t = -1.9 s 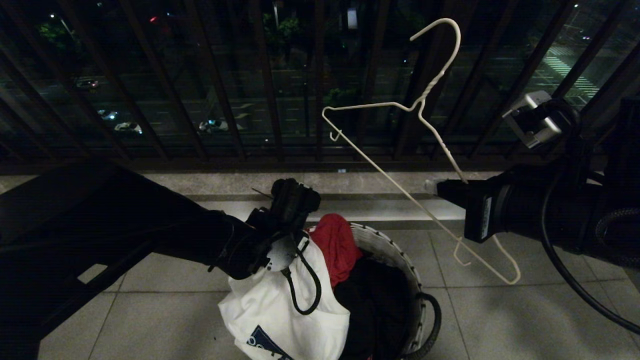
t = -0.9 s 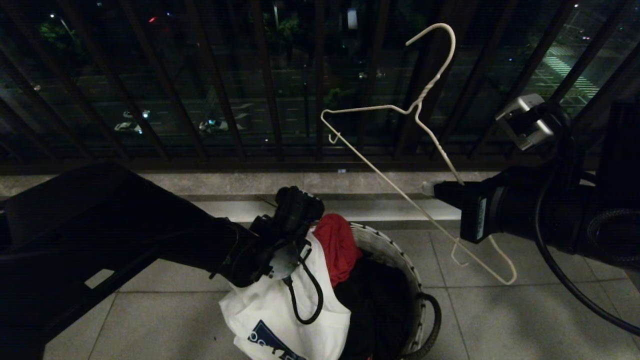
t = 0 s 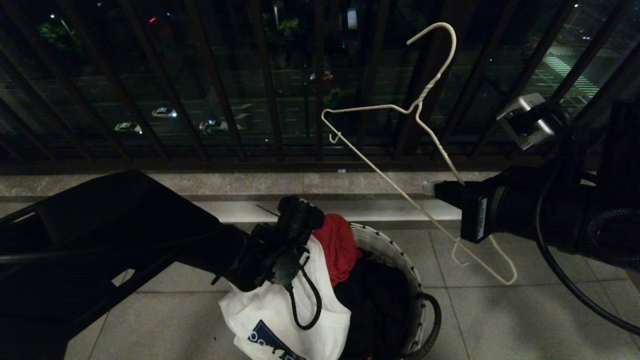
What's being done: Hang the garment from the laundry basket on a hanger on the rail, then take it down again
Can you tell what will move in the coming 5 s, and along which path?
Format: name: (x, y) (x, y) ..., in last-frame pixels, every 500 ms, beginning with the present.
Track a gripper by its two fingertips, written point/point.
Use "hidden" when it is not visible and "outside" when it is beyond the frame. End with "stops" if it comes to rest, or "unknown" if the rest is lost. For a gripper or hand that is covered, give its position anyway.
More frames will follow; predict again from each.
robot's left gripper: (266, 227)/(303, 250) (255, 211)/(293, 233) (251, 204)/(293, 223) (249, 206)/(292, 226) (260, 217)/(279, 226) (268, 223)/(271, 224) (287, 231)/(289, 232) (295, 237)/(297, 238) stops

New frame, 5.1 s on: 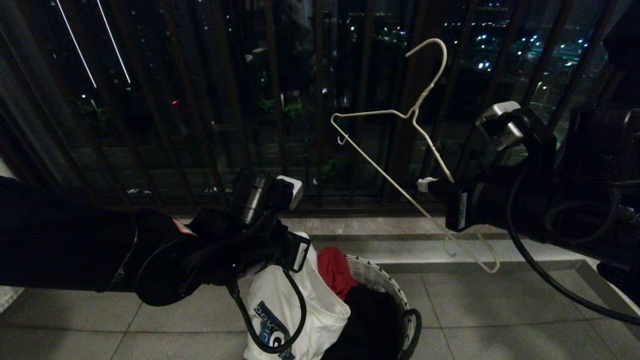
white wire hanger: (415, 156) (414, 155) (417, 161) (424, 182) (425, 207) (424, 226) (414, 229) (410, 231) (409, 231) (404, 226) (397, 215)
white T-shirt with blue print: (295, 307) (295, 310) (292, 309) (289, 301) (285, 292) (281, 286) (285, 291) (289, 296) (293, 300) (298, 300) (305, 294)
robot's left gripper: (295, 236)/(298, 237) (295, 237)/(297, 238) (286, 228)/(289, 229) (272, 200)/(275, 200) (257, 179)/(259, 180) (252, 173)/(255, 174) (261, 179)/(264, 180) (270, 188)/(273, 188) (284, 194)/(286, 194) (293, 199)/(295, 200) (310, 188)/(313, 189)
robot's right gripper: (421, 187)/(423, 186) (421, 187)/(423, 186) (421, 190)/(423, 190) (431, 207)/(433, 205) (448, 238)/(450, 236) (446, 263)/(447, 261) (435, 270)/(436, 267) (432, 269)/(433, 266) (431, 269)/(432, 267) (428, 254)/(429, 252) (422, 242)/(423, 241)

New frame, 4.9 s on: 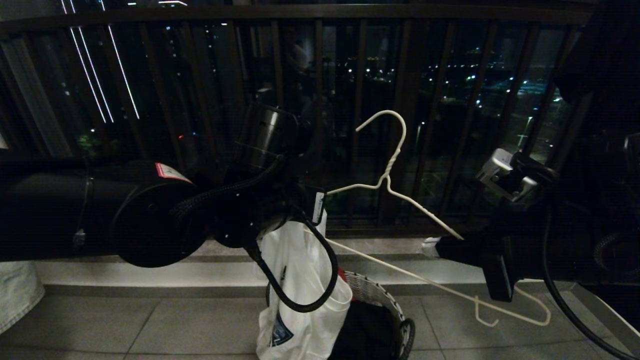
white wire hanger: (401, 219) (389, 208) (381, 205) (374, 202) (369, 199) (367, 197) (367, 196) (367, 194) (365, 194) (364, 195) (362, 199)
white T-shirt with blue print: (302, 298) (313, 286) (325, 284) (329, 280) (330, 276) (332, 273) (334, 272) (336, 270) (329, 271) stops
robot's left gripper: (305, 190)/(308, 190) (328, 181)/(331, 181) (366, 187)/(370, 188) (383, 188)/(387, 188) (399, 188)/(403, 189) (411, 192)/(416, 192) (415, 194)/(420, 194) (401, 196)/(430, 201) (362, 193)/(425, 207) (300, 186)/(366, 198) (250, 166)/(291, 174)
robot's right gripper: (426, 249)/(427, 247) (414, 239)/(416, 238) (405, 235)/(406, 233) (393, 240)/(394, 238) (389, 237)/(391, 236) (385, 232)/(387, 231) stops

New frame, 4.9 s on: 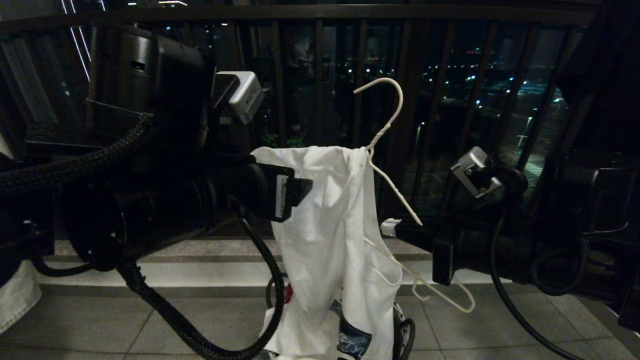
white wire hanger: (364, 195) (358, 210) (352, 224) (350, 230) (350, 230) (350, 232) (349, 235) (347, 240) (345, 243) (336, 247) (332, 246)
white T-shirt with blue print: (326, 268) (321, 275) (316, 283) (314, 286) (314, 286) (314, 287) (314, 290) (314, 293) (312, 295) (302, 297) (299, 297)
robot's left gripper: (257, 170)/(312, 178) (243, 182)/(245, 183) (239, 195)/(241, 196) (259, 171)/(268, 185) (278, 167)/(292, 202) (287, 170)/(300, 213) (304, 181)/(318, 225) (314, 196)/(326, 240) (317, 212)/(323, 233) (316, 221)/(318, 226) (314, 218)/(315, 223)
robot's right gripper: (385, 229)/(386, 227) (382, 245)/(383, 243) (380, 268)/(381, 266) (380, 273)/(381, 271) (381, 269)/(382, 267) (381, 272)/(382, 270) (379, 276)/(380, 274) (376, 280)/(377, 278) stops

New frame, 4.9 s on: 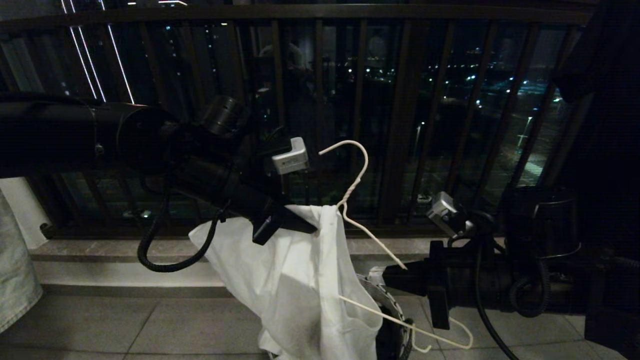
white wire hanger: (333, 247) (324, 238) (312, 229) (295, 221) (282, 216) (272, 209) (270, 200) (269, 201) (267, 199) (266, 198) (262, 194)
white T-shirt with blue print: (300, 297) (293, 294) (286, 290) (278, 287) (269, 285) (262, 282) (261, 275) (261, 276) (260, 274) (260, 273) (259, 269)
robot's left gripper: (314, 219)/(315, 224) (310, 216)/(311, 220) (304, 214)/(305, 218) (300, 211)/(301, 214) (288, 218)/(289, 221) (279, 208)/(281, 210) (279, 195)/(281, 197) (277, 195)/(280, 197) (277, 192)/(279, 195) (274, 190)/(276, 193) (270, 187)/(272, 189)
robot's right gripper: (372, 279)/(373, 277) (375, 268)/(376, 266) (370, 275)/(383, 252) (396, 220)/(416, 201) (432, 190)/(443, 185) (415, 268)/(416, 268) (370, 272)/(377, 270) (350, 267)/(382, 262) (340, 275)/(382, 268) (341, 276)/(380, 270) (372, 261)/(373, 260)

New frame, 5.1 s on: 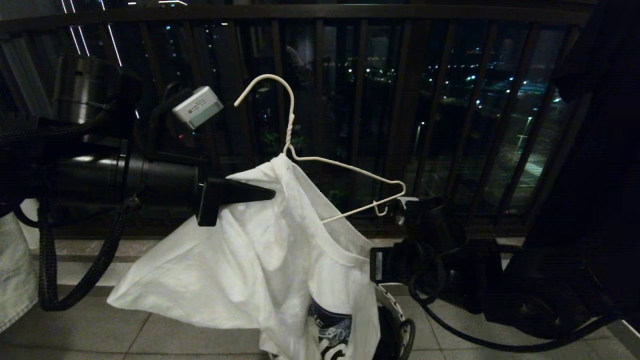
white wire hanger: (261, 193) (261, 195) (260, 198) (264, 198) (275, 197) (286, 195) (298, 191) (310, 184) (319, 180) (327, 178) (326, 189)
white T-shirt with blue print: (259, 268) (262, 266) (265, 264) (271, 261) (282, 259) (293, 256) (306, 252) (321, 244) (333, 237) (344, 231) (341, 230)
robot's left gripper: (270, 187)/(272, 189) (267, 185)/(269, 188) (265, 185)/(268, 187) (268, 191)/(270, 193) (277, 190)/(279, 192) (286, 190)/(289, 192) (303, 179)/(306, 181) (309, 163)/(312, 165) (319, 160)/(323, 162) (320, 156)/(324, 158) (313, 164)/(317, 166)
robot's right gripper: (375, 256)/(375, 256) (382, 236)/(383, 236) (396, 222)/(397, 222) (403, 205)/(404, 205) (405, 183)/(406, 183) (402, 165)/(403, 165) (396, 139)/(397, 139) (392, 116)/(393, 116) (387, 114)/(388, 114) (387, 120)/(388, 120) (415, 111)/(416, 111)

